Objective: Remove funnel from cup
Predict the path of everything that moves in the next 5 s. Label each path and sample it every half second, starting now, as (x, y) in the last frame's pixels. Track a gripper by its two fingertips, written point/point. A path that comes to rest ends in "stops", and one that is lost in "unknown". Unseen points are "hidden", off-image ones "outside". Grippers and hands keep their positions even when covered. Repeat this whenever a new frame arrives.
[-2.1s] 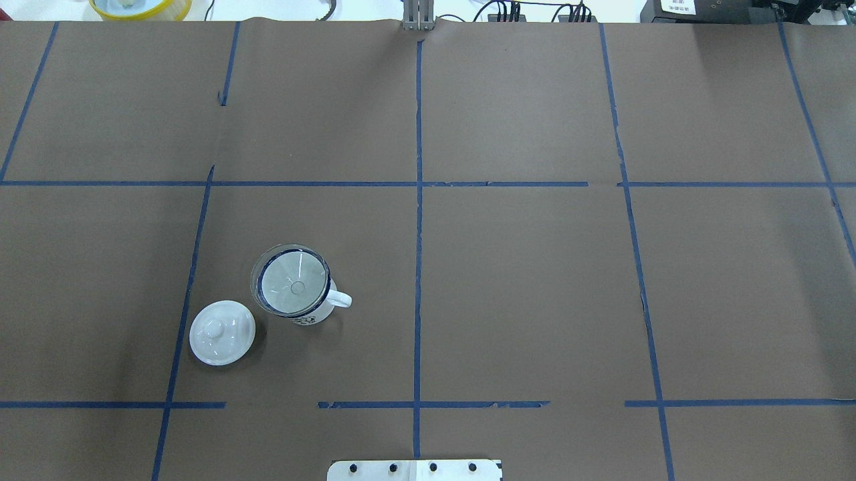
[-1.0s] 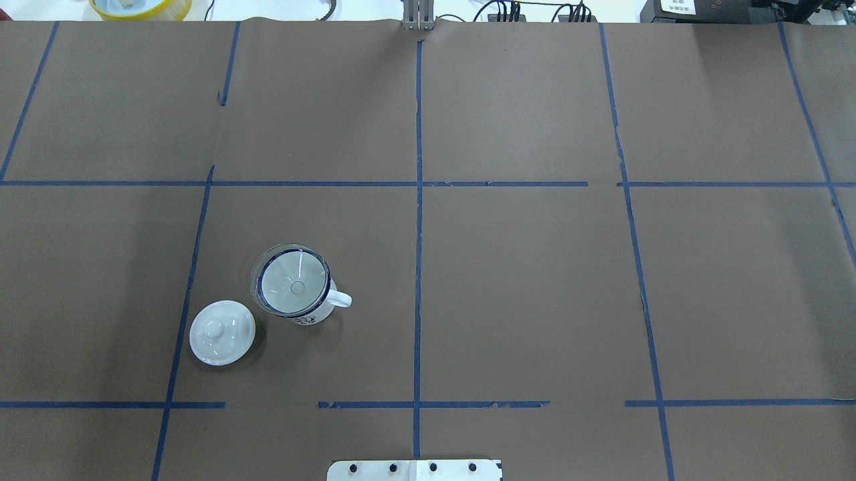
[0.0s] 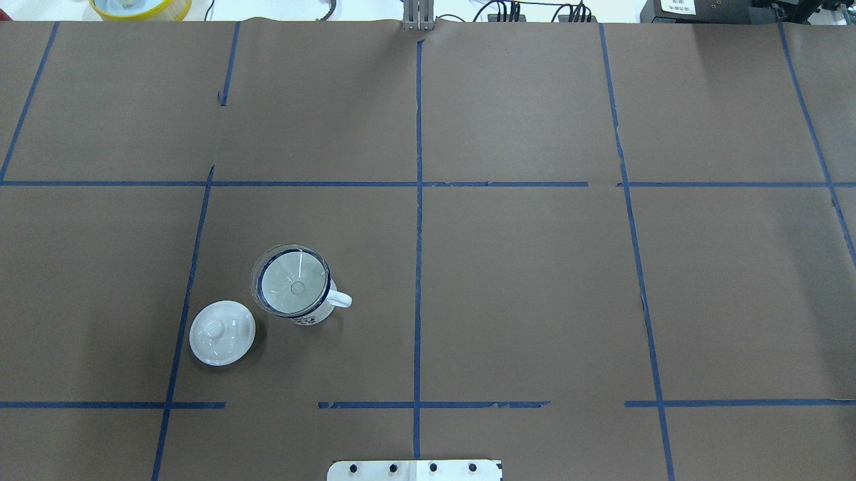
clear funnel: (290, 281) (290, 281) (290, 281) (290, 281) (290, 281) (289, 281) (288, 281) (284, 268) (276, 244) (283, 167) (293, 90)
robot's left gripper: outside (9, 169)/(60, 139) (153, 183)/(202, 147) (239, 221)/(285, 182) (277, 253)/(321, 216) (292, 270)/(329, 241) (310, 262)/(318, 255) (312, 253)/(313, 252) (303, 181)/(305, 179) (313, 88)/(314, 86) (295, 54)/(295, 52)

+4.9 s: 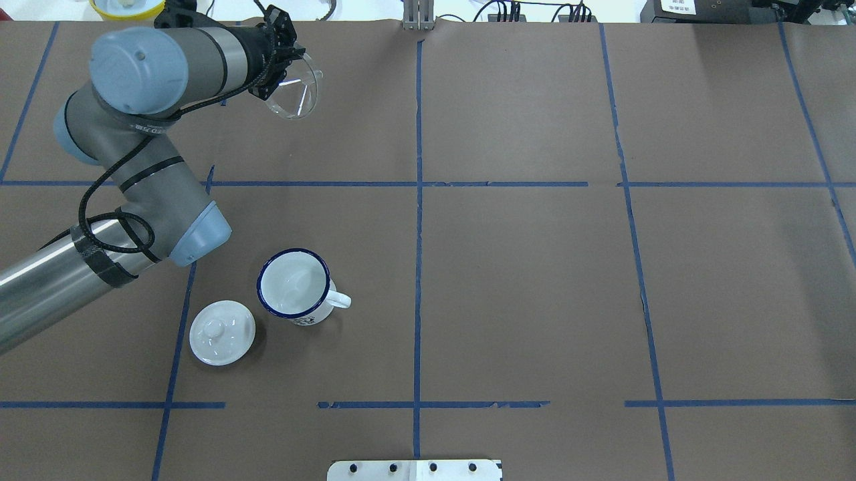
clear funnel: (293, 88) (294, 106) (295, 124) (295, 140) stops
robot's left gripper: (299, 54)/(300, 52) (276, 69)/(276, 67) (290, 96)/(291, 95) (295, 113)/(295, 111) (293, 116)/(294, 114) (285, 137)/(297, 103) (254, 183)/(280, 145) (196, 226)/(237, 193) (166, 277)/(213, 245) (190, 325)/(235, 293) (199, 338)/(239, 310)

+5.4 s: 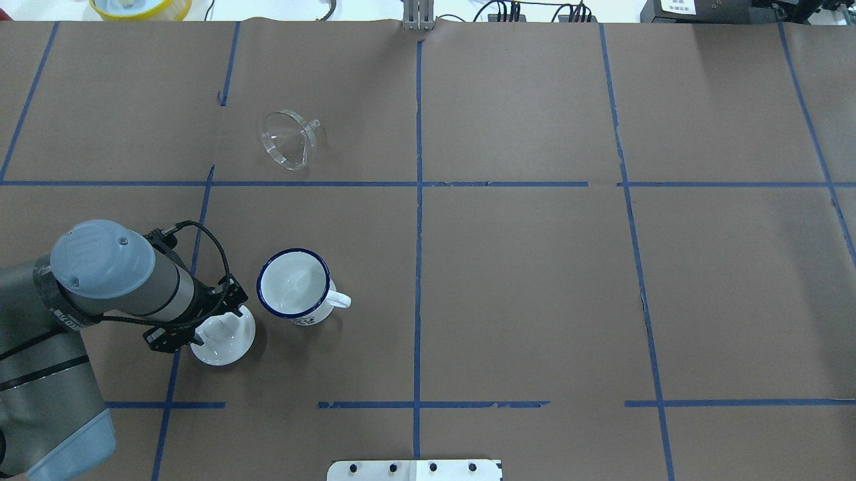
white round lid: (222, 333) (222, 333) (222, 333) (222, 333) (222, 332) (219, 329) (197, 319) (210, 294) (261, 283) (279, 279) (286, 278)
robot's left gripper: (201, 339)/(237, 313) (196, 349)/(232, 326) (197, 343)/(233, 321) (200, 335)/(233, 316) (200, 335)/(230, 317) (207, 328)/(225, 317) (178, 322)/(199, 309) (199, 290)/(220, 276) (249, 280)/(268, 267) (264, 275)/(283, 262) (268, 276)/(287, 263)

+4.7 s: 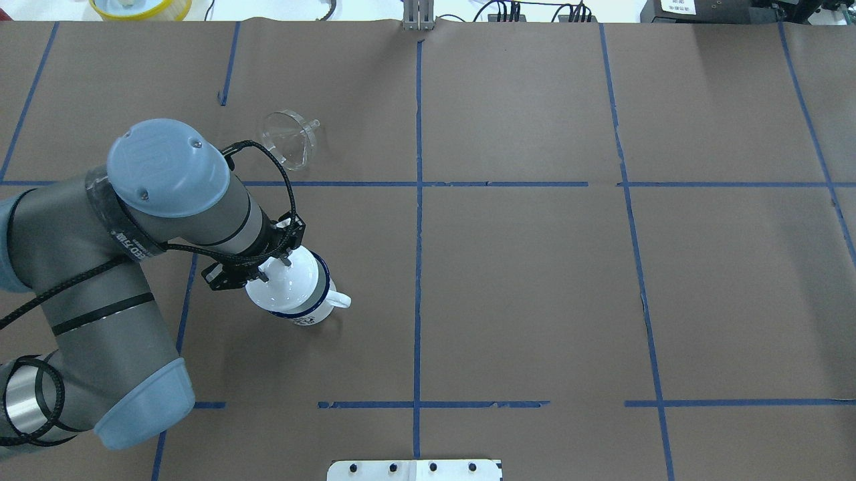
robot's left gripper: (265, 275)/(284, 262) (271, 276)/(290, 263) (275, 275)/(293, 262) (274, 275)/(293, 262) (274, 276)/(293, 263) (274, 276)/(292, 263) (274, 276)/(293, 263) (271, 284)/(300, 265) (253, 282)/(305, 251) (171, 198)/(232, 181) outside/(29, 137)

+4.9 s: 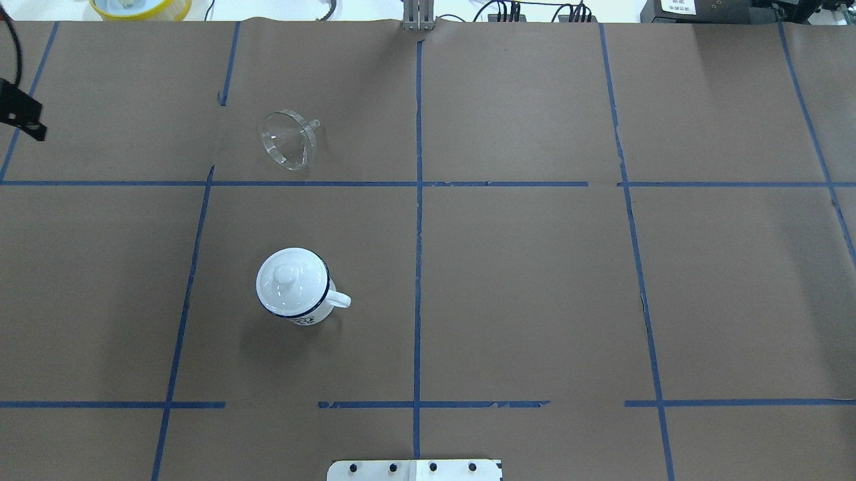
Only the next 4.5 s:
robot's left gripper: outside/(54, 137) outside outside outside outside outside outside outside stops

